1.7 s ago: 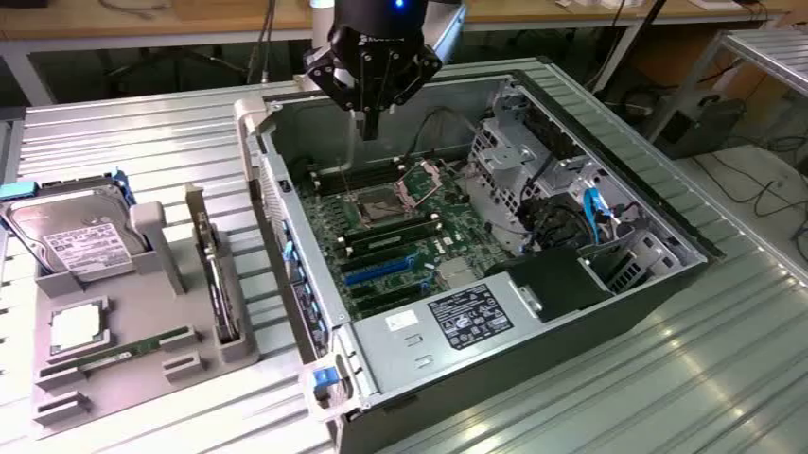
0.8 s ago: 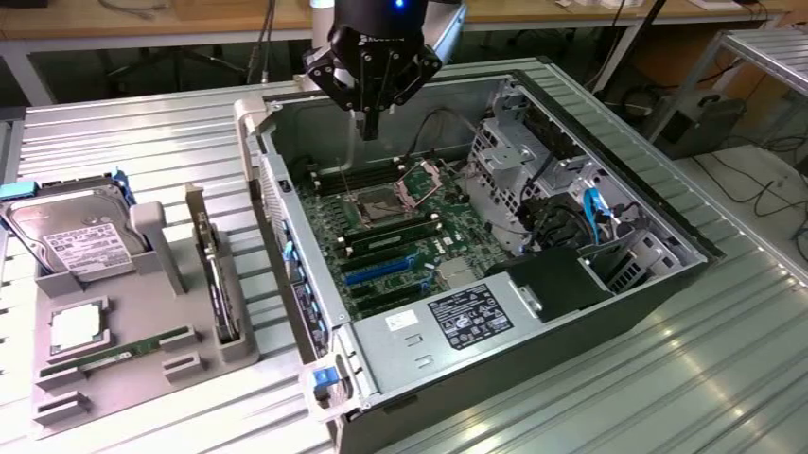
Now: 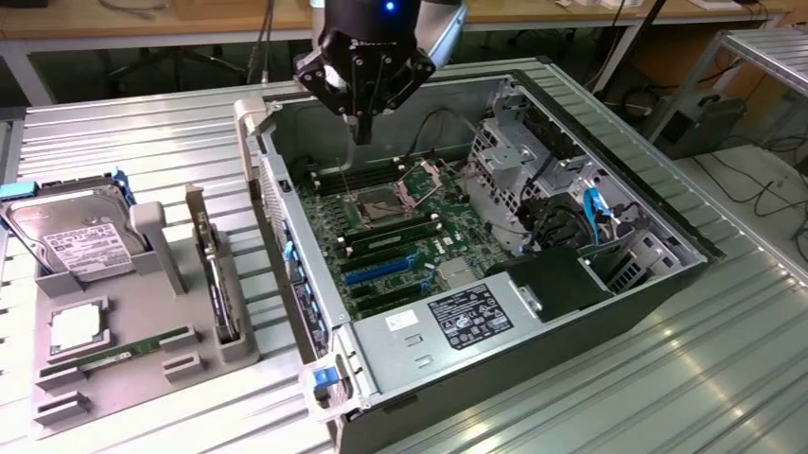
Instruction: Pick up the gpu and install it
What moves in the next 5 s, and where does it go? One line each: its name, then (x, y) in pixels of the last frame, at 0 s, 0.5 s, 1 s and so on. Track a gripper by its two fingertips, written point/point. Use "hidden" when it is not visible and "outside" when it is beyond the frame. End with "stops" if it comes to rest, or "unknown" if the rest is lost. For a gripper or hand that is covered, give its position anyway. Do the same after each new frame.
gripper: (361, 141)/(361, 141) (343, 150)/(343, 150) (307, 164)/(307, 164) (283, 174)/(283, 174) (259, 185)/(258, 185) (236, 195)/(236, 195) (217, 205)/(217, 205) (201, 215)/(200, 215) (196, 224)/(195, 224) stops

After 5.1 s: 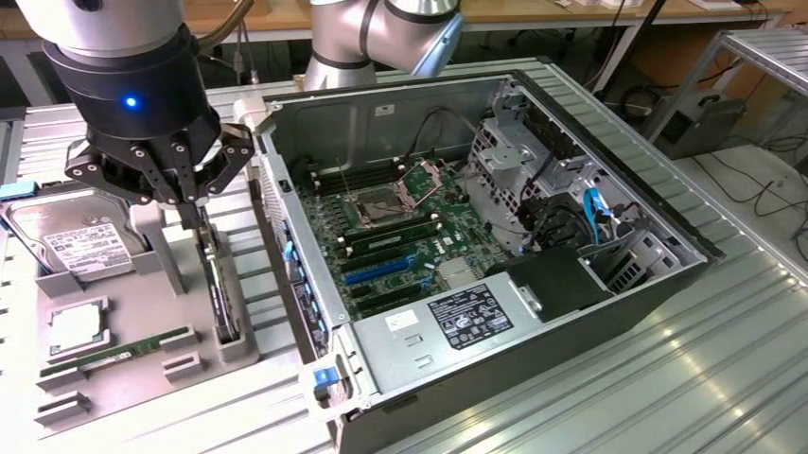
gripper: (196, 224)/(195, 224) (197, 225)/(196, 225) (201, 230)/(196, 231) (214, 232)/(187, 237) (220, 237)/(184, 244) (222, 244)/(187, 251) (224, 249)/(189, 256) (224, 252)/(190, 259) (226, 258)/(192, 265) (227, 262)/(194, 269) (228, 266)/(195, 274)

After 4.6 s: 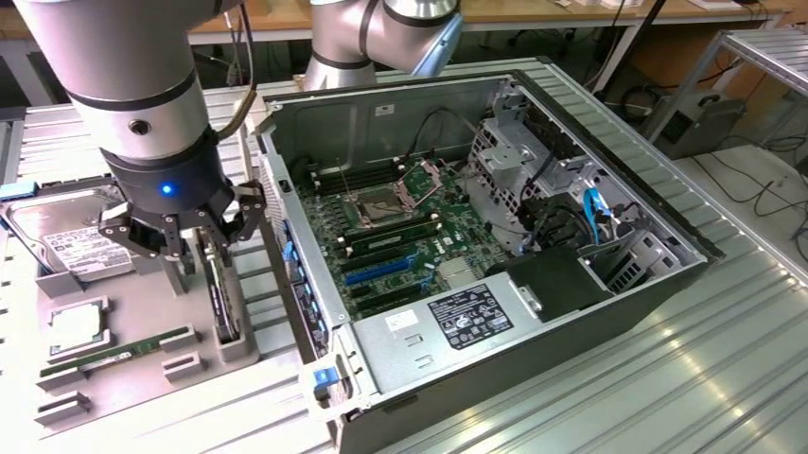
gripper: (228, 263)/(195, 270) (228, 267)/(195, 274) (228, 272)/(196, 279) (229, 278)/(198, 285) (230, 280)/(199, 287) (230, 280)/(199, 287) (230, 279)/(199, 286) (226, 281)/(203, 286) stops

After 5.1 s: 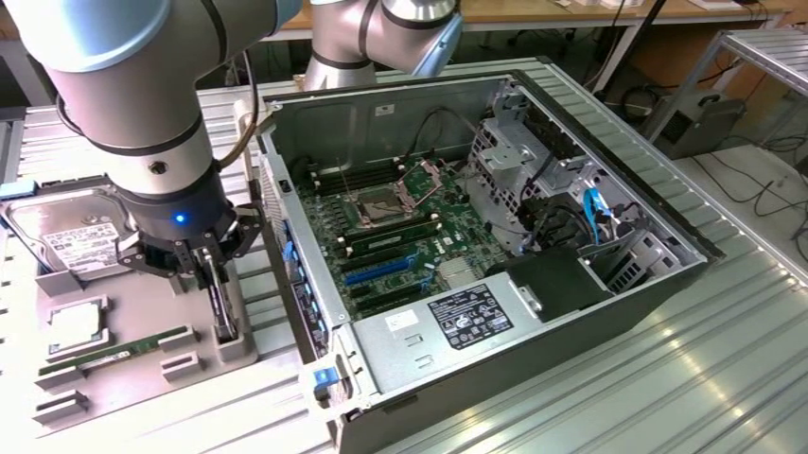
graphics card: (213, 276) (212, 272) (210, 267) (208, 262) (203, 250) (203, 240) (203, 224) (219, 208) (234, 191) (250, 174) (273, 156)
gripper: (221, 281)/(206, 286) (221, 281)/(206, 286) (219, 276)/(204, 281) (216, 266)/(200, 271) (212, 253)/(195, 258) (210, 240)/(193, 245) (213, 222)/(194, 227) (223, 206)/(204, 211) (236, 191)/(216, 196) (256, 169)/(235, 174) (281, 146)/(259, 151)

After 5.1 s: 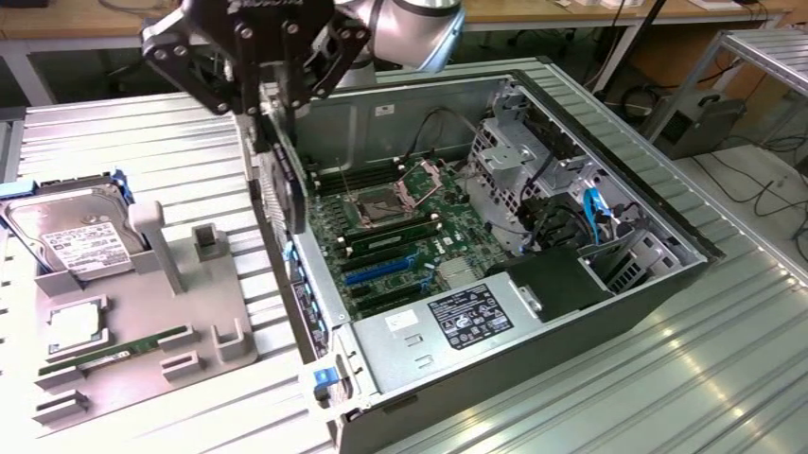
graphics card: (279, 153) (313, 146) (342, 142) (363, 142) (385, 141) (403, 142) (418, 143) (430, 145) (438, 151) stops
gripper: (287, 142)/(265, 146) (321, 130)/(301, 134) (350, 129)/(331, 132) (373, 131)/(355, 134) (394, 132)/(377, 136) (416, 134)/(401, 137) (434, 135)/(420, 138) (439, 139)/(425, 142) (452, 146)/(439, 149) stops

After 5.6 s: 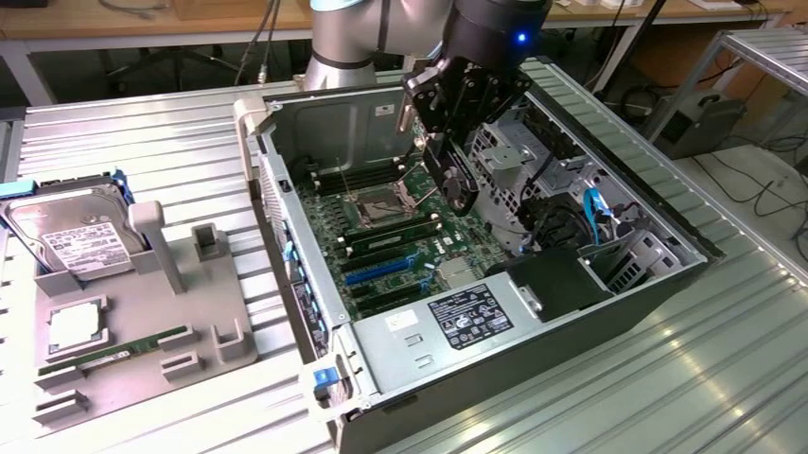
graphics card: (441, 153) (439, 153) (437, 153) (434, 154) (432, 155) (430, 156) (428, 157) (426, 159) (425, 161) stops

